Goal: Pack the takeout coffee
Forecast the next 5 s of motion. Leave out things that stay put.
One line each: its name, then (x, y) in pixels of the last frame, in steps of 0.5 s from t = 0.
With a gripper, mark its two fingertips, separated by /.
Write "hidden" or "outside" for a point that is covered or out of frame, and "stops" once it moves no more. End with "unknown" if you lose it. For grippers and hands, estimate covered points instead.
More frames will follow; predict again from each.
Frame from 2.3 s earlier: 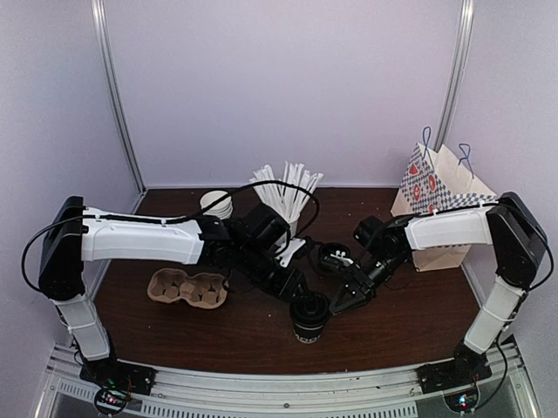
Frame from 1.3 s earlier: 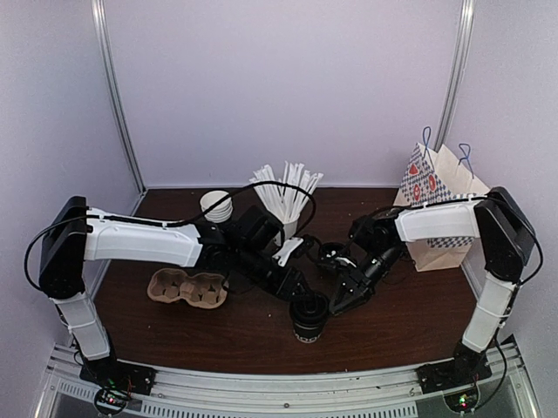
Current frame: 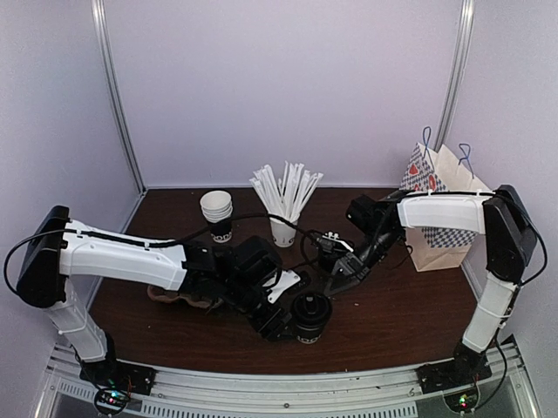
robot's left gripper: (280, 319)/(296, 335) (272, 290)/(289, 303) (262, 275)/(280, 285) (282, 292)/(298, 298) (291, 301)/(305, 305) (291, 301)/(304, 305) (291, 301)/(304, 304) (292, 301)/(304, 304) (292, 288)/(305, 294) (289, 262)/(304, 273) (278, 301)/(292, 319)
robot's right gripper: (326, 295)/(328, 294) (329, 300)/(329, 300) (334, 301)/(334, 300) (333, 302)/(335, 303) (328, 300)/(329, 302) (328, 303)/(329, 305) (328, 305)/(329, 308) (328, 307)/(330, 310) (331, 297)/(336, 298) (337, 290)/(341, 287) (329, 283)/(331, 279)

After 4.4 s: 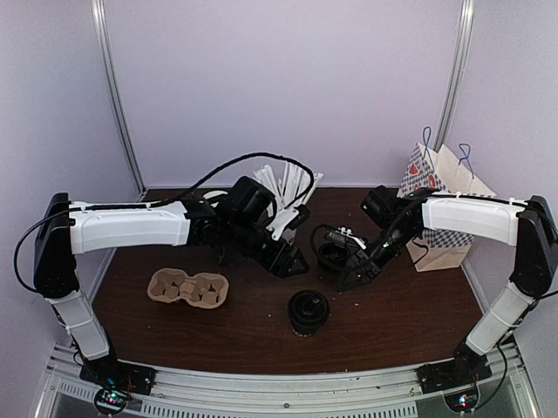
black lidded coffee cup: (308, 313) (304, 309) (307, 309) (304, 299) (301, 291) (301, 291) (301, 292) (299, 290) stops
robot's left gripper: (292, 259)/(307, 270) (275, 290)/(290, 306) (281, 308)/(298, 324) (264, 276)/(283, 287) (260, 272)/(279, 283) (265, 254)/(285, 264) (285, 271)/(300, 277) (286, 276)/(300, 279) (284, 275)/(298, 278) (280, 260)/(297, 267) (281, 261)/(296, 266)
robot's right gripper: (337, 290)/(341, 287) (331, 285)/(334, 281) (321, 285)/(323, 281) (330, 297)/(328, 295) (329, 296)/(328, 293) (326, 292)/(330, 290) (318, 292)/(323, 293) (316, 295)/(322, 298) (317, 293)/(323, 295) (325, 278)/(330, 273) (318, 289)/(322, 288)

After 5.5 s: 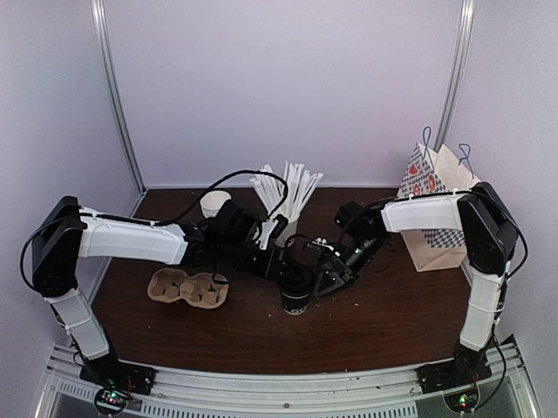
robot's left gripper: (284, 269)/(297, 272) (285, 270)/(297, 272) (285, 270)/(297, 273) (284, 270)/(297, 273) (282, 252)/(299, 260) (285, 232)/(305, 258) (290, 256)/(306, 284) (290, 265)/(304, 292) (287, 262)/(301, 289) (248, 232)/(265, 255) (266, 247)/(282, 277)
robot's right gripper: (315, 295)/(320, 296) (312, 292)/(316, 295) (310, 291)/(314, 294) (310, 293)/(313, 297) (326, 266)/(330, 263) (370, 254)/(372, 237) (383, 266)/(388, 248) stops

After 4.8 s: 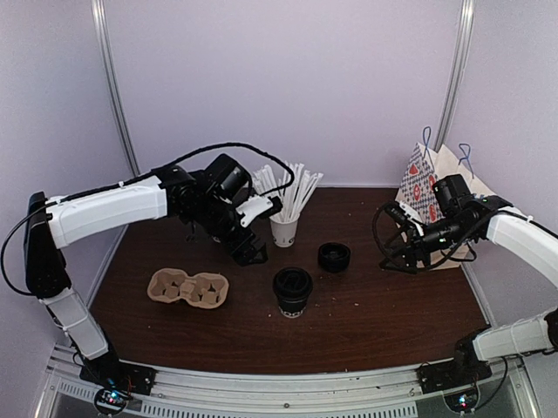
robot's left gripper: (249, 238)/(266, 261) (278, 253)/(296, 283) (281, 261)/(301, 287) (274, 268)/(293, 277) (279, 272)/(296, 279) (278, 274)/(294, 278) (278, 273)/(293, 278) (277, 272)/(292, 277) (271, 248)/(291, 261) (282, 245)/(306, 272) (280, 257)/(303, 285)
robot's right gripper: (381, 266)/(385, 247) (380, 266)/(384, 249) (362, 273)/(365, 266) (320, 291)/(324, 293) (307, 292)/(311, 295) (305, 295)/(308, 299) (305, 297)/(308, 303) (307, 296)/(310, 299) (329, 273)/(330, 268) (379, 261)/(383, 243) (380, 262)/(385, 245)

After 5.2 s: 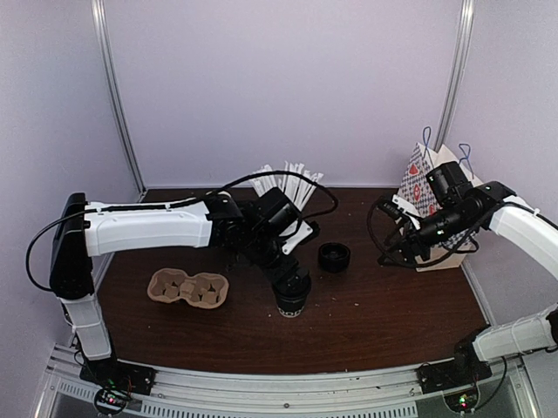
black lidded coffee cup: (291, 291) (291, 291) (292, 291) (292, 290) (292, 288) (290, 287) (290, 290) (286, 293) (280, 295) stops
robot's left gripper: (279, 257)/(303, 284) (281, 256)/(304, 283) (282, 265)/(304, 291) (274, 260)/(294, 285) (232, 234)/(255, 254) (265, 252)/(286, 276) (281, 264)/(302, 288) (280, 261)/(302, 285) (281, 258)/(303, 283) (277, 267)/(298, 293) (276, 271)/(295, 295)

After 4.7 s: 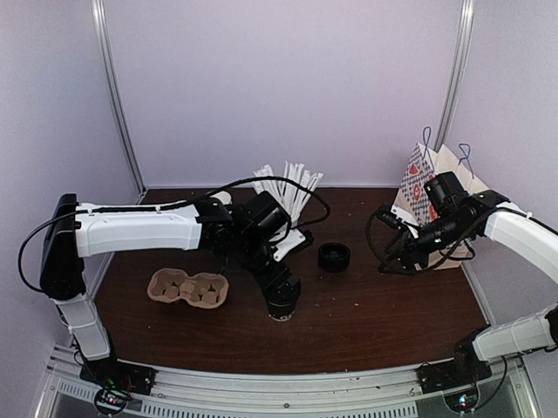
black lidded coffee cup: (282, 296) (281, 295) (267, 279) (218, 243) (182, 237) (178, 241) stops
checkered paper bag: (440, 210) (440, 210) (440, 210) (440, 210) (440, 210) (440, 210) (440, 210) (440, 210) (441, 210) (436, 206) (417, 210)
robot's left gripper: (276, 269)/(296, 295) (276, 271)/(295, 295) (268, 261)/(287, 285) (200, 215)/(223, 230) (164, 215)/(188, 221) (164, 227)/(189, 230) (157, 216)/(185, 219) (225, 186)/(251, 209) (224, 208)/(246, 229) stops
robot's right gripper: (379, 270)/(385, 253) (379, 269)/(385, 253) (381, 268)/(386, 252) (383, 269)/(388, 251) (384, 267)/(389, 250) (384, 267)/(389, 250) (385, 256)/(391, 240) (422, 172)/(434, 164) (433, 190)/(448, 182) (441, 187)/(441, 187) (469, 191)/(469, 191)

